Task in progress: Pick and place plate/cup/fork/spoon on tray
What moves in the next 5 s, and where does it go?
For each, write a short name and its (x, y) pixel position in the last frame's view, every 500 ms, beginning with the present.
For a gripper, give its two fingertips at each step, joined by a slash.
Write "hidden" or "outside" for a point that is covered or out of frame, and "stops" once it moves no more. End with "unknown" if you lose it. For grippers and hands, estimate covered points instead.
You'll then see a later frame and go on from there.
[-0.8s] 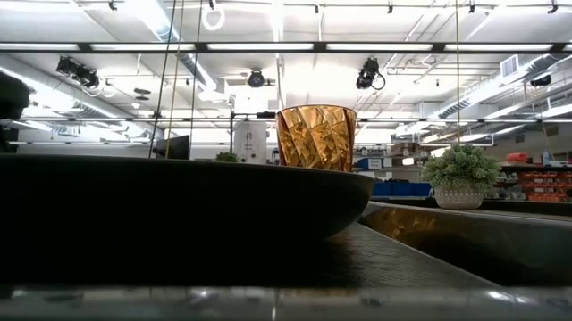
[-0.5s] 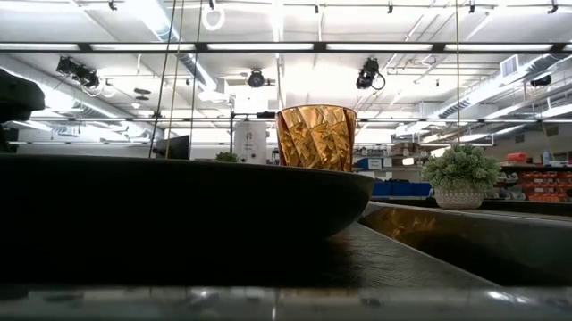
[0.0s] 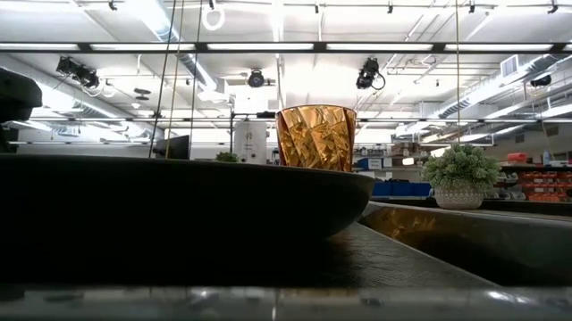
robot's left gripper: outside (11, 116)/(20, 108) (187, 10)/(192, 2) (249, 28)/(251, 26) (295, 9)/(296, 5) outside outside outside outside outside (97, 42)/(77, 29)
robot's right gripper: outside outside outside outside outside outside (461, 8)/(457, 15) stops

